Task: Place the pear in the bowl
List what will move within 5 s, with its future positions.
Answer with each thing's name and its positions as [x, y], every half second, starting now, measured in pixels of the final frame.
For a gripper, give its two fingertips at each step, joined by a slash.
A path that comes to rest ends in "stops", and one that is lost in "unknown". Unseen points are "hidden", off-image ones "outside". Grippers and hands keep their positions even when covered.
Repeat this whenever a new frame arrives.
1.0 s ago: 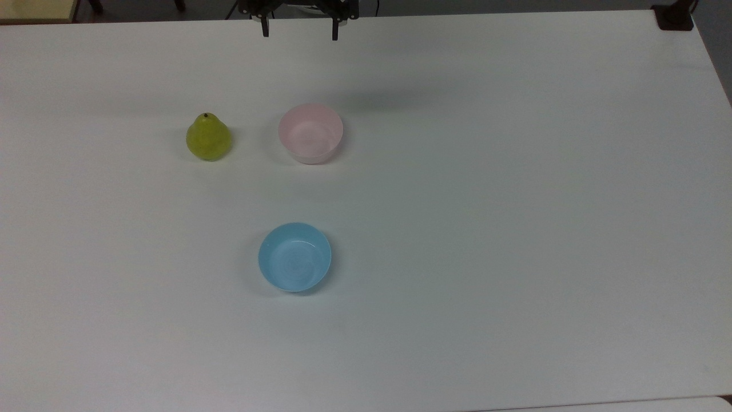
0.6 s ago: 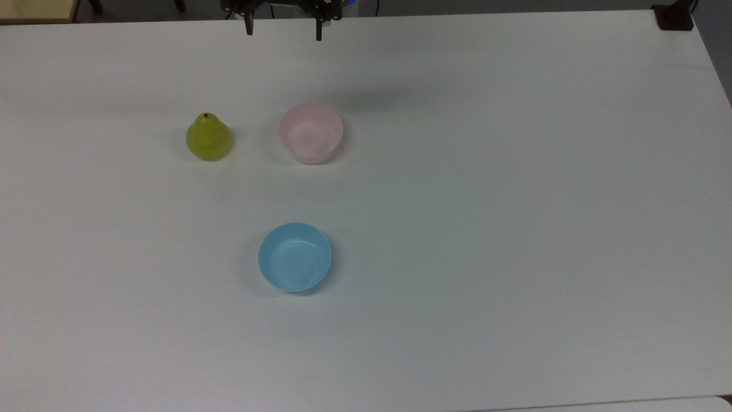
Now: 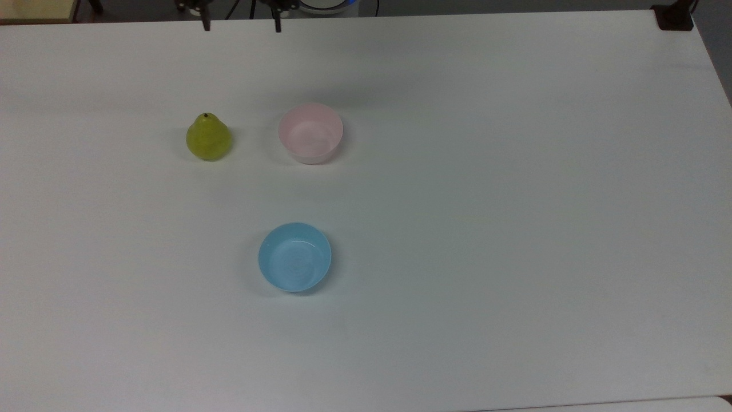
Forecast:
green pear: [209, 137] [209, 137] [209, 137] [209, 137] [206, 137] [198, 133] [179, 104] [215, 93] [279, 104] [299, 115] [302, 128]
black robot gripper: [207, 30]/[278, 32] [172, 44]/[240, 41] [169, 97]/[229, 93] [177, 129]/[232, 124] [183, 148]/[229, 144] [176, 144]/[220, 141] [156, 116]/[202, 114] [192, 105]/[239, 104] [256, 113]/[302, 116] [278, 124]/[322, 128] [282, 136]/[325, 138]

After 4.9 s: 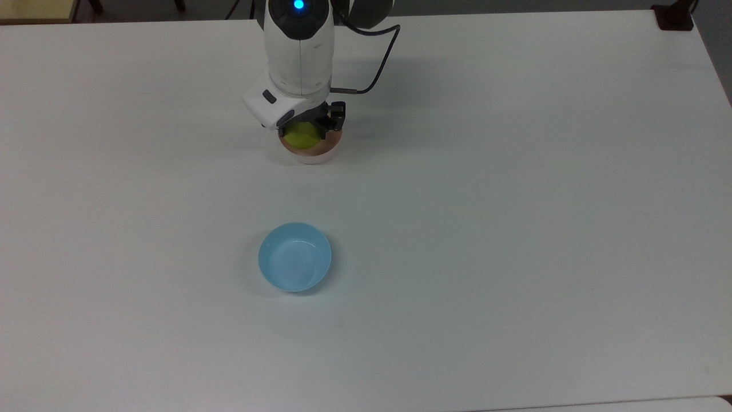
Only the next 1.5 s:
black robot gripper: [281, 136]/[324, 138] [282, 135]/[332, 138] [281, 126]/[338, 130] [271, 87]/[336, 92]

